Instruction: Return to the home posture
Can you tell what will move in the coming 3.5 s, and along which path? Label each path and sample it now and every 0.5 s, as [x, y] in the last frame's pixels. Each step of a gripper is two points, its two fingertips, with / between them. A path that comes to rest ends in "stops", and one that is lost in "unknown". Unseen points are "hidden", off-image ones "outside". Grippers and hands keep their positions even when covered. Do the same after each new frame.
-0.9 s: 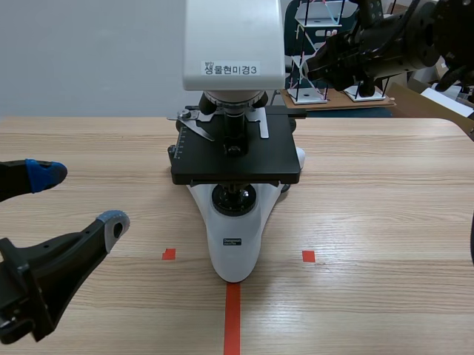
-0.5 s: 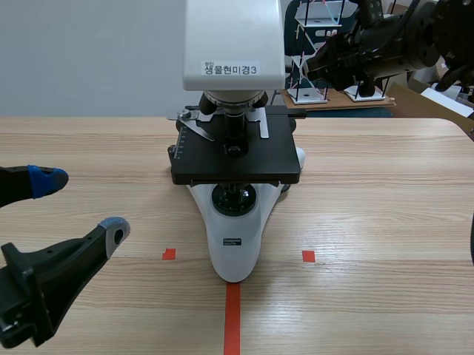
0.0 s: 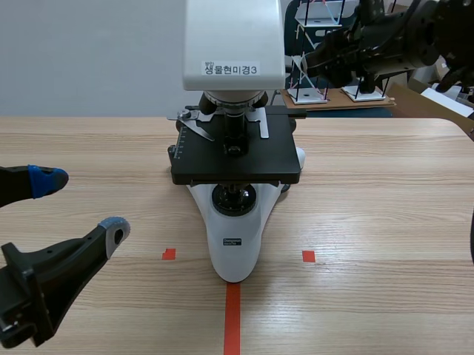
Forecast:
right gripper: [342, 52]/[304, 63] [366, 84]/[315, 106] [388, 133]/[330, 182] [397, 146]/[334, 207] [396, 141]/[333, 203] stops

